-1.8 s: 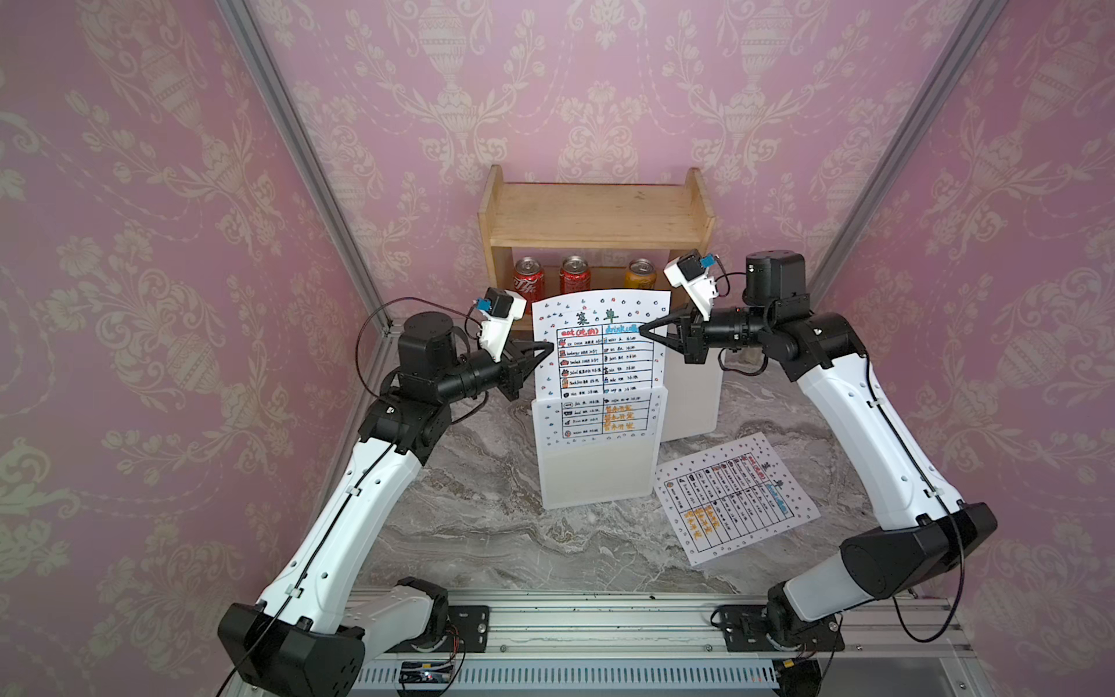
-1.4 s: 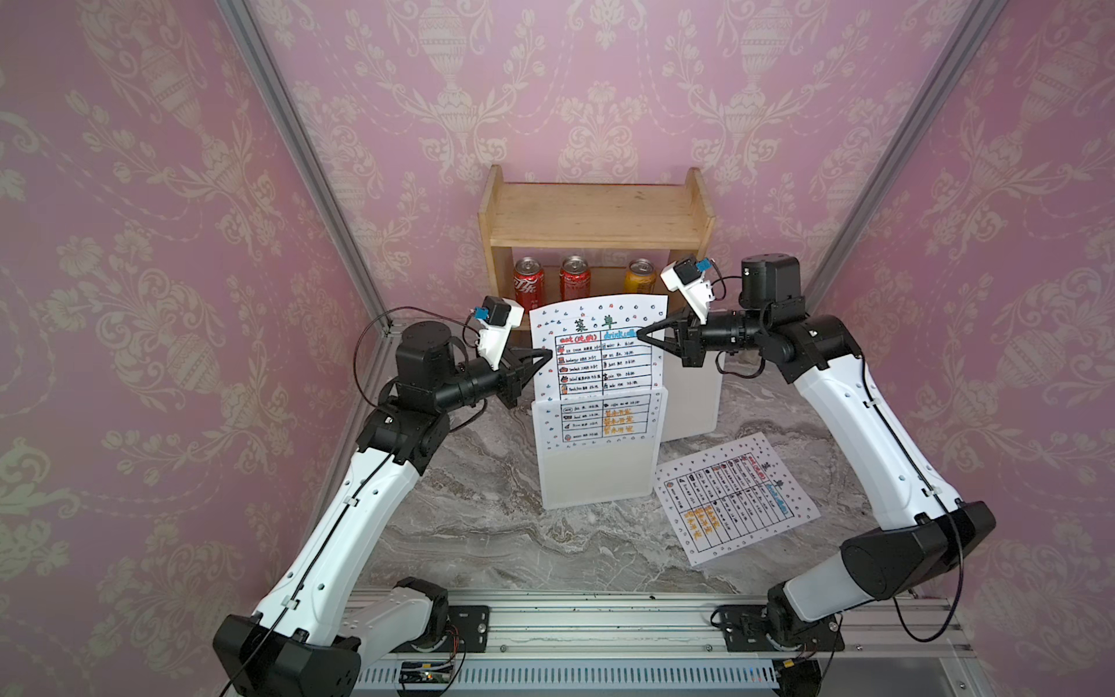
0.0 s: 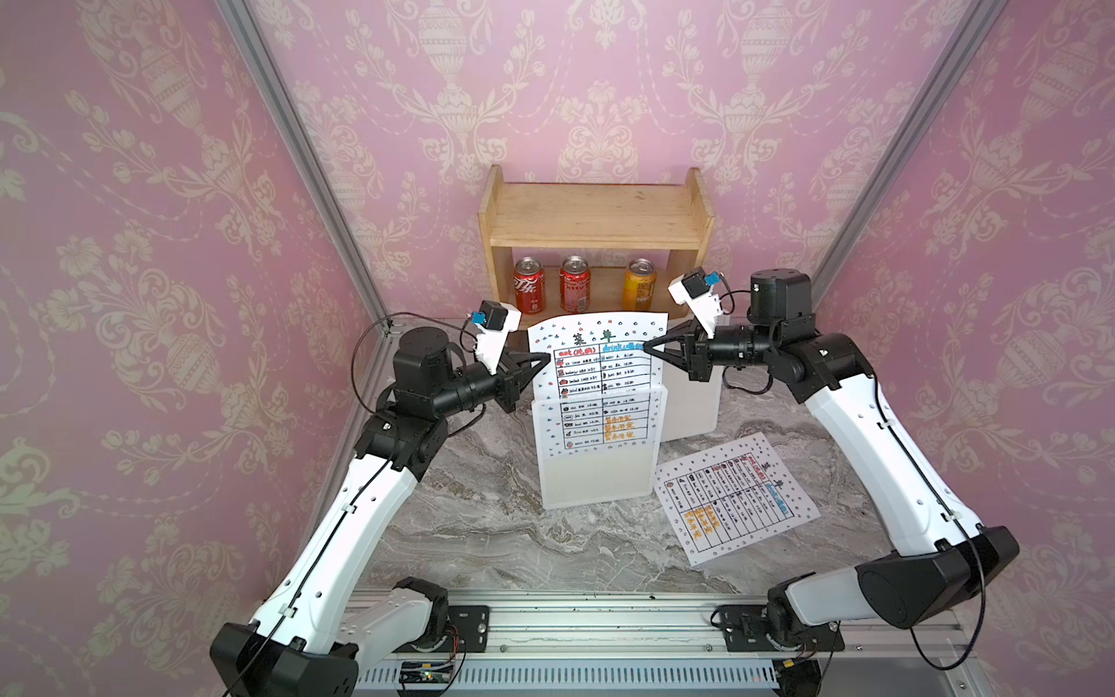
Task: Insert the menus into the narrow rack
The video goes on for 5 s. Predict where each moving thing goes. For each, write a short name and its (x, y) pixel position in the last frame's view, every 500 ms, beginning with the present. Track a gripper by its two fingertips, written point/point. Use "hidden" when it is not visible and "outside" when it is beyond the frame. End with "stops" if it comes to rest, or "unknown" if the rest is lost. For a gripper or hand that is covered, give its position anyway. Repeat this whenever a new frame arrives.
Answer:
menu sheet with dotted border: (598, 385) (598, 392) (599, 392) (599, 395) (599, 401) (599, 405) (599, 409) (599, 416) stops
robot's left gripper: (549, 357)/(549, 357) (548, 367)/(549, 368) (545, 345)/(553, 351) (550, 352)/(550, 352) (549, 363)/(550, 364) (547, 355)/(549, 357) (548, 361)/(548, 361) (548, 371)/(549, 371) (543, 370)/(555, 380) (541, 364)/(556, 376) (531, 366)/(558, 390)
robot's right gripper: (644, 347)/(644, 345) (643, 355)/(643, 355) (646, 341)/(648, 337) (646, 344)/(646, 343) (644, 353)/(645, 353) (646, 346)/(648, 343) (646, 349)/(646, 348) (646, 360)/(647, 359) (643, 366)/(651, 357) (603, 343)/(639, 315) (575, 345)/(617, 323)

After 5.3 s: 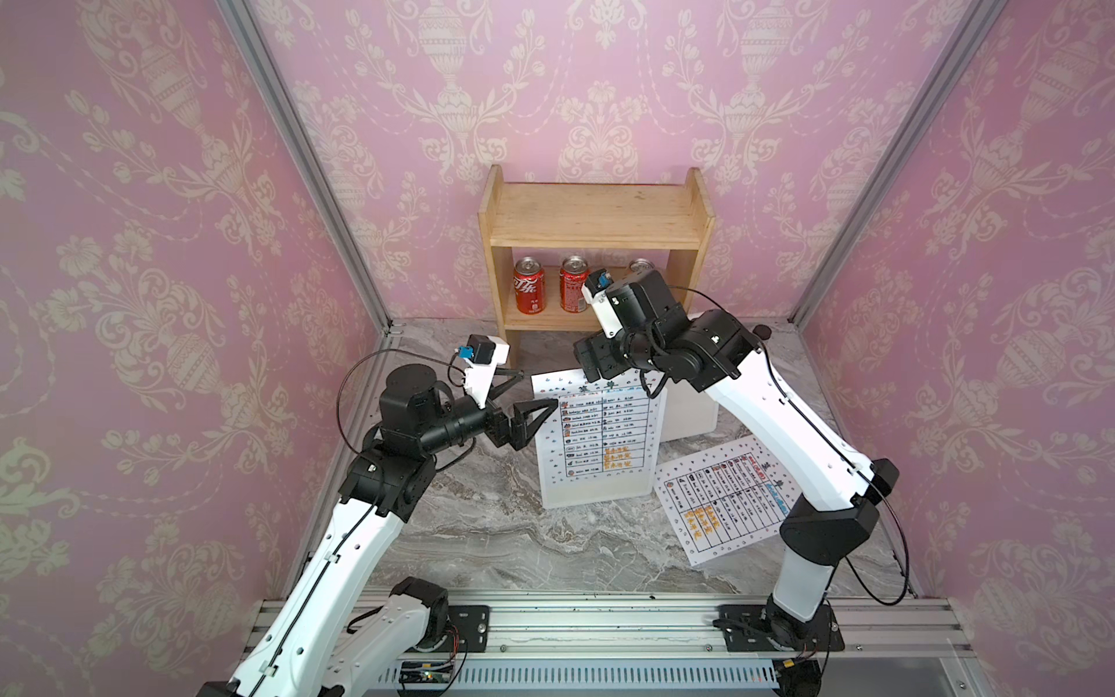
menu sheet with dotted border: (599, 423) (599, 437) (599, 446) (599, 448) (599, 448) (599, 448) (599, 448) (584, 446) (559, 443) (523, 430) (496, 414)
white narrow menu rack: (599, 448) (599, 448) (599, 448) (599, 448) (599, 448) (599, 448) (599, 448) (584, 446) (559, 443) (523, 430) (496, 414)
robot's left gripper: (524, 374)/(556, 402) (521, 378)/(554, 405) (519, 382)/(552, 409) (510, 388)/(546, 412) (484, 418)/(524, 430) (481, 461)/(515, 456) (488, 482)/(518, 469) (500, 497)/(534, 484) (489, 492)/(524, 479) (475, 492)/(512, 476) (472, 471)/(508, 454)
robot's right gripper: (576, 353)/(619, 331) (581, 363)/(623, 342) (592, 381)/(634, 360) (593, 380)/(635, 359) (599, 373)/(646, 350) (688, 430)/(740, 429) (680, 470)/(726, 478) (654, 474)/(696, 484) (621, 473)/(662, 479) (587, 459)/(627, 463) (561, 431)/(600, 436)

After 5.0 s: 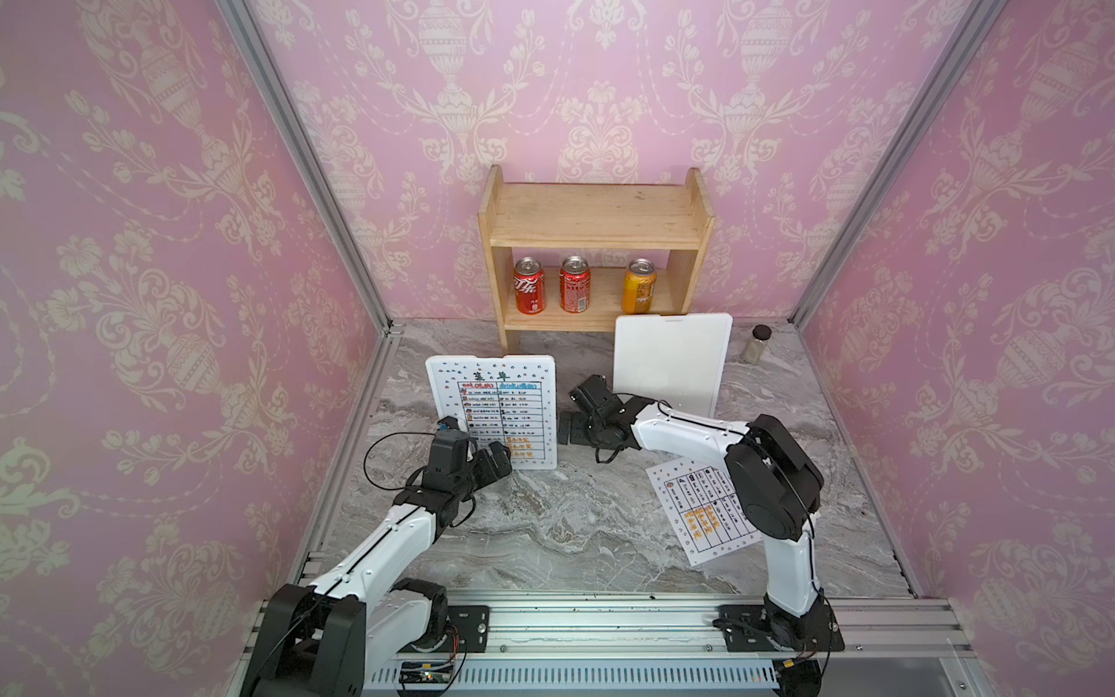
menu sheet with dotted border: (733, 497) (733, 497) (733, 497) (733, 497) (733, 497) (733, 497) (733, 497) (733, 497) (730, 497) (715, 499) (699, 502)
white narrow menu rack: (669, 375) (669, 375) (669, 375) (669, 375) (669, 375) (669, 374) (670, 376) (675, 393) (672, 420) (644, 435) (615, 451)
robot's left gripper: (472, 469)/(508, 452) (480, 440)/(517, 432) (598, 458)/(638, 480) (617, 410)/(659, 428) (604, 390)/(643, 409) (612, 381)/(647, 403) (616, 378)/(649, 401) (624, 398)/(657, 425) (617, 426)/(653, 454) (590, 456)/(628, 488) (557, 463)/(597, 492)
robot's right gripper: (561, 431)/(600, 436) (625, 435)/(668, 434) (707, 421)/(752, 432) (705, 396)/(743, 405) (691, 392)/(724, 395) (682, 386)/(712, 386) (678, 391)/(710, 389) (684, 408)/(720, 408) (678, 438)/(716, 436) (654, 467)/(691, 457) (624, 485)/(662, 468)

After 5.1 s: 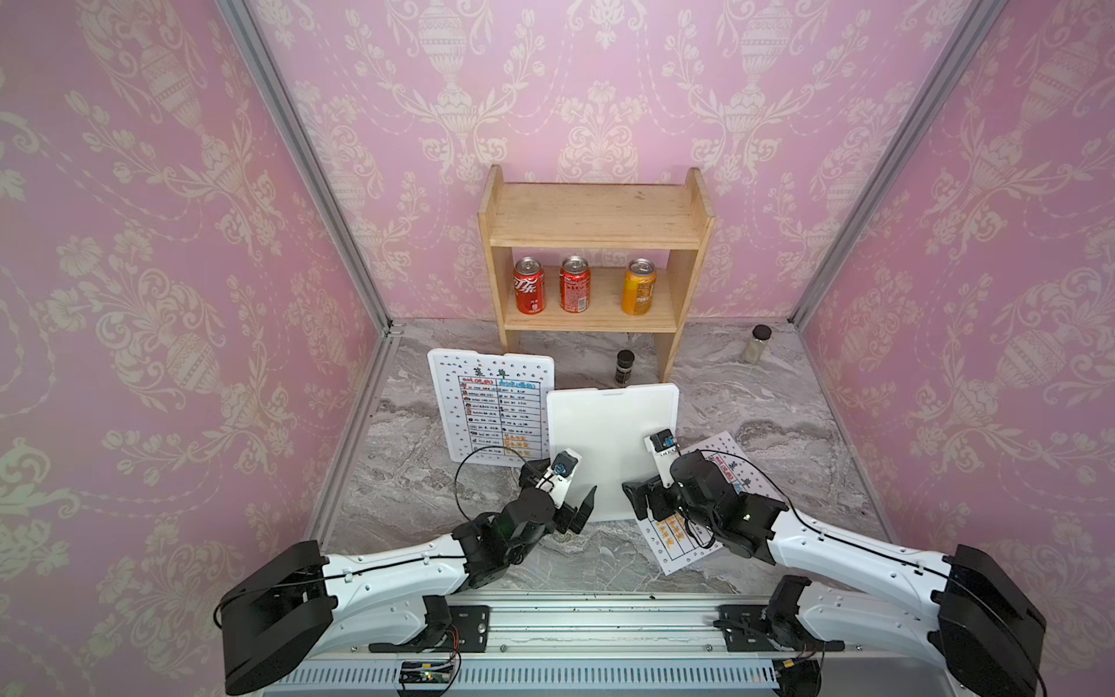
menu sheet with dotted border: (697, 502) (697, 502) (697, 502) (697, 502) (696, 500) (694, 497) (692, 492) (691, 495) (697, 492) (706, 438) (671, 373)
robot's left gripper: (555, 461)/(594, 489) (549, 458)/(588, 485) (541, 468)/(580, 498) (639, 525)/(666, 573) (670, 518)/(694, 564) (675, 512)/(701, 556) (673, 507)/(701, 549) (672, 506)/(701, 548) (666, 470)/(700, 516) (599, 400)/(641, 438) (594, 366)/(624, 397)
robot's right gripper: (623, 487)/(660, 469) (624, 498)/(661, 478) (685, 483)/(732, 485) (740, 491)/(786, 517) (734, 482)/(775, 511) (725, 474)/(762, 500) (709, 466)/(742, 485) (711, 474)/(727, 482) (738, 451)/(740, 451) (727, 395)/(728, 395) (695, 310)/(698, 307)

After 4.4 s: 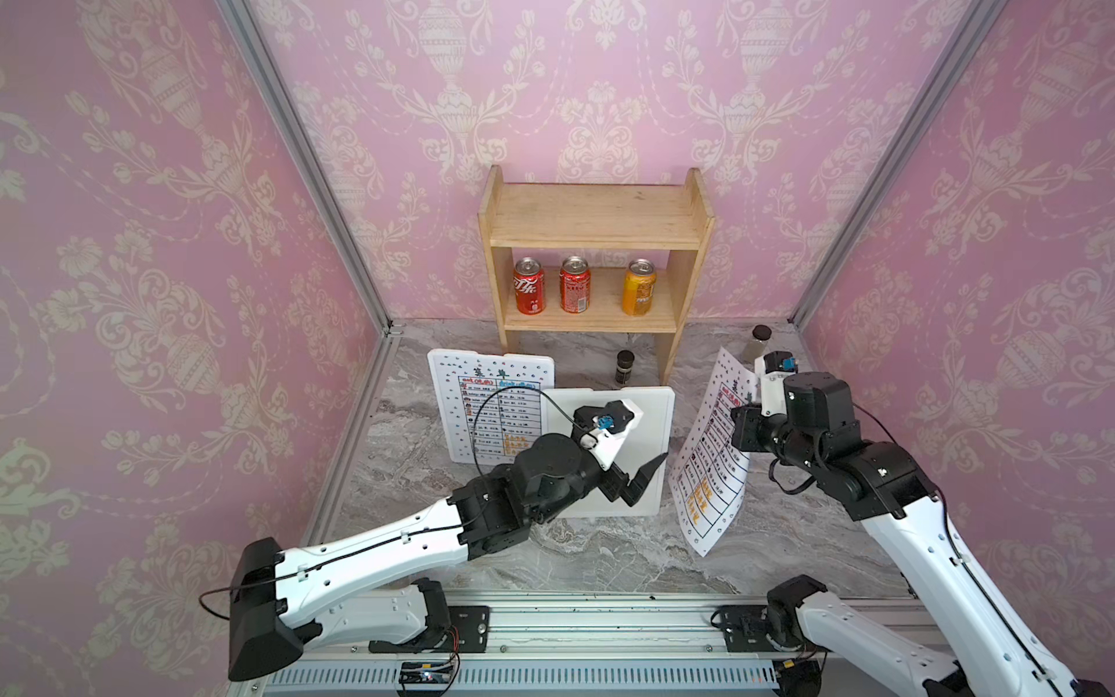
menu sheet with dotted border: (713, 451) (678, 386) (642, 328) (624, 291) (606, 285) (593, 284) (579, 283) stops
robot's left gripper: (623, 411)/(665, 454) (586, 372)/(620, 403) (599, 335)/(619, 366) (592, 316)/(605, 332) (580, 326)/(589, 335) (567, 327)/(570, 330) (558, 314)/(562, 318) (551, 305)/(557, 309) (550, 302)/(555, 306) (550, 298)/(555, 301) (552, 294)/(556, 297)
robot's right gripper: (732, 412)/(734, 412) (707, 313)/(710, 311) (653, 285)/(654, 283) (636, 244)/(637, 243) (610, 250)/(611, 249) (600, 251)/(601, 250) stops

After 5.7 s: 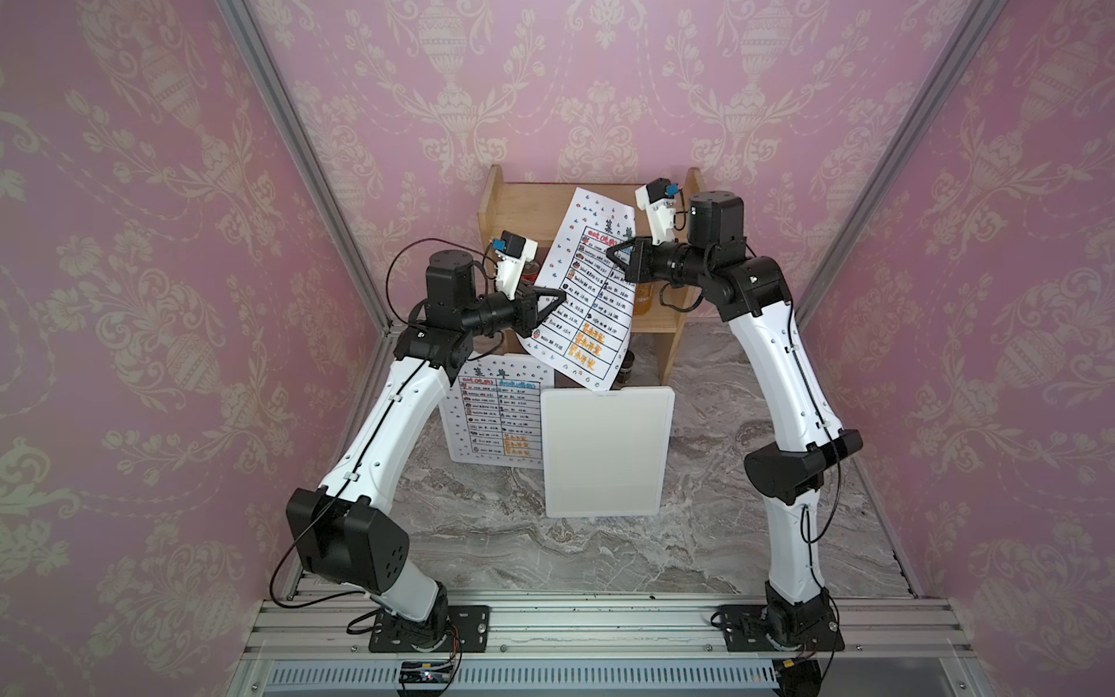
menu sheet with dotted border: (584, 291) (592, 294) (595, 296) (599, 298) (605, 305) (610, 308) (616, 315) (623, 312) (629, 308) stops
robot's left gripper: (561, 293)/(564, 295) (572, 297)/(575, 299) (575, 300)/(578, 302) (577, 300)/(580, 302) (582, 308)/(585, 310) (584, 320)/(587, 322) (585, 325)/(588, 327) (582, 322)/(590, 327) (576, 320)/(595, 332) (577, 311)/(596, 324) (593, 320)/(597, 324)
robot's right gripper: (608, 251)/(609, 251) (618, 254)/(619, 254) (619, 257)/(620, 257) (628, 257)/(629, 257) (628, 266)/(629, 266) (629, 269)/(630, 269) (629, 276)/(630, 276) stops

